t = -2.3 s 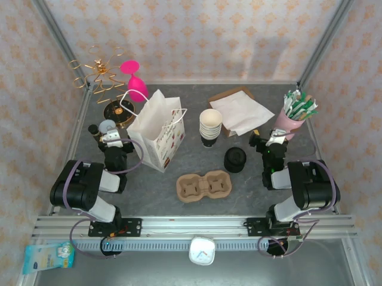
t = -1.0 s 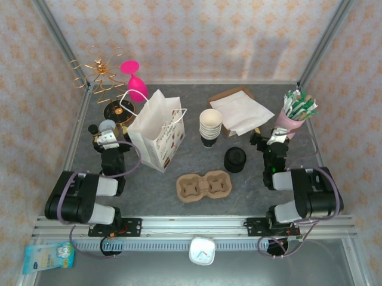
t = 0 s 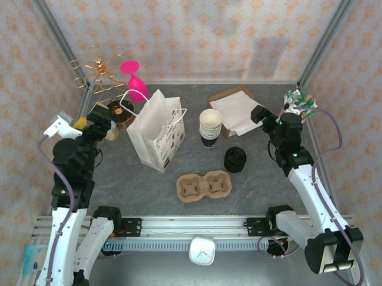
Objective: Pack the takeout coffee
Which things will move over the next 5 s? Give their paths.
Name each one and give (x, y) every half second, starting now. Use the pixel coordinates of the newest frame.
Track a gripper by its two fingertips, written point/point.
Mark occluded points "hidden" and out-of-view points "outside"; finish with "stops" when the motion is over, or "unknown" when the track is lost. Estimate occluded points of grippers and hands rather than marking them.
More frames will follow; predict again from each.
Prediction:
black paper coffee cup: (210, 123) (210, 123) (210, 123) (210, 123) (210, 123) (209, 122) (209, 122) (215, 119) (215, 119) (214, 117) (216, 111)
robot's left gripper: (84, 117)/(100, 104) (157, 120)/(171, 120) (210, 151)/(224, 155) (198, 153)/(206, 150) (196, 144)/(201, 139) (195, 142)/(200, 137) (201, 137)/(207, 131) (204, 131)/(209, 125) (209, 131)/(212, 125) (211, 133)/(214, 127) (213, 131)/(216, 125)
robot's right gripper: (258, 109)/(275, 120) (236, 109)/(255, 117) (230, 110)/(244, 116) (223, 113)/(233, 116) (217, 118)/(225, 120) (218, 119)/(222, 120) (220, 116)/(220, 116) (227, 114)/(227, 114) (226, 114)/(226, 114) (227, 114)/(227, 114) (226, 111)/(226, 111)

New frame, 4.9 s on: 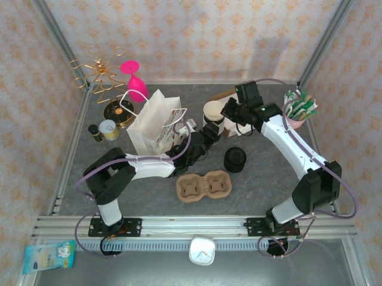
black paper coffee cup: (214, 114) (224, 98) (233, 91) (239, 97) (247, 110) (233, 133) (214, 147) (210, 149) stops
robot's left gripper: (213, 130)/(216, 125) (213, 131)/(216, 126) (211, 129)/(214, 123) (208, 125)/(212, 119) (208, 124)/(212, 119) (201, 129)/(206, 124) (198, 133)/(204, 129) (198, 134)/(203, 131) (199, 131)/(205, 128) stops
robot's right gripper: (226, 111)/(226, 111) (238, 97)/(238, 97) (247, 90)/(247, 90) (254, 96)/(254, 96) (265, 108)/(265, 108) (245, 130)/(245, 130) (225, 140)/(225, 140) (221, 144)/(221, 144) (221, 143)/(222, 144) (223, 141)/(228, 142) (233, 145)/(250, 149)

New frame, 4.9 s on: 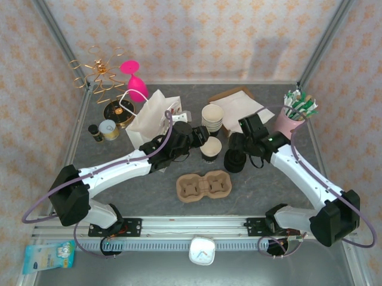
black plastic lid: (236, 157) (236, 157) (236, 157) (235, 156) (232, 149) (229, 142) (222, 139) (213, 142) (211, 144) stops
robot's left gripper: (199, 132)/(206, 130) (199, 133)/(207, 131) (199, 134)/(207, 132) (199, 135)/(206, 133) (199, 135)/(207, 133) (202, 135)/(209, 133) (196, 131)/(203, 130) (170, 128)/(179, 127) (153, 131)/(163, 130) (150, 132)/(161, 131) (149, 133)/(160, 131)
robot's right gripper: (234, 142)/(249, 146) (229, 151)/(249, 156) (229, 152)/(245, 156) (230, 153)/(244, 156) (232, 152)/(247, 155) (232, 138)/(247, 140) (215, 136)/(231, 137) (206, 140)/(221, 139) (205, 143)/(220, 141) stops

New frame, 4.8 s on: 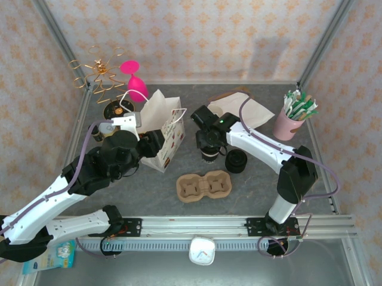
robot's left gripper: (150, 133)/(161, 131) (149, 134)/(160, 132) (148, 133)/(159, 132) (148, 133)/(159, 132) (148, 133)/(160, 131) (149, 133)/(160, 131) (148, 133)/(160, 131) (149, 133)/(160, 131) (142, 133)/(154, 132) (143, 149)/(154, 148) (146, 162)/(157, 161)
robot's right gripper: (203, 142)/(218, 140) (203, 144)/(219, 142) (202, 144)/(220, 142) (202, 145)/(219, 142) (202, 143)/(220, 142) (202, 143)/(221, 142) (205, 142)/(223, 142) (204, 138)/(223, 137) (203, 143)/(223, 142) (200, 177)/(219, 175) (197, 182)/(212, 181)

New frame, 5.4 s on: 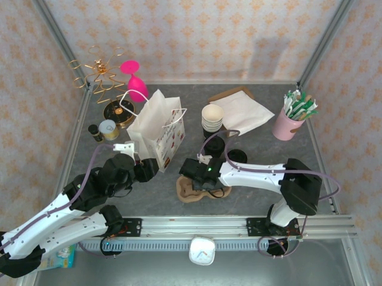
brown cardboard cup carrier: (204, 185) (203, 185) (202, 184) (203, 180) (208, 171) (215, 154) (215, 125) (208, 111) (198, 106) (189, 101) (179, 103)
robot's left gripper: (146, 163)/(157, 161) (147, 163)/(157, 161) (147, 163)/(157, 161) (146, 162)/(157, 161) (145, 157)/(156, 155) (139, 150)/(150, 148) (127, 142)/(140, 135) (131, 139)/(142, 128) (139, 137)/(146, 127) (138, 133)/(142, 129) (139, 133)/(139, 133)
robot's right gripper: (198, 183)/(210, 182) (199, 182)/(209, 182) (197, 181)/(207, 180) (199, 176)/(208, 176) (204, 167)/(214, 168) (209, 152)/(219, 153) (215, 118)/(225, 119) (203, 96)/(213, 96) (196, 93)/(205, 92) (185, 98)/(194, 96) (177, 100)/(185, 99)

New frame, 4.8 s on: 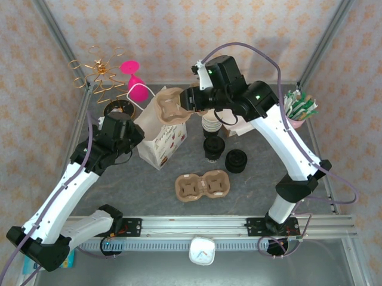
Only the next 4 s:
brown cardboard cup carrier: (184, 102) (174, 104) (162, 122) (166, 122) (168, 124) (166, 126) (166, 129) (167, 132) (167, 136)
white printed paper bag: (160, 130) (165, 142) (164, 144) (165, 145) (165, 145) (164, 146) (165, 146) (167, 145) (169, 144)
robot's right gripper: (181, 100)/(189, 99) (171, 102)/(179, 100) (159, 119)/(167, 118) (164, 119)/(172, 118) (169, 120)/(176, 119) (166, 124)/(174, 123) (170, 125)/(177, 124) (173, 132)/(180, 131) (169, 133)/(175, 132)

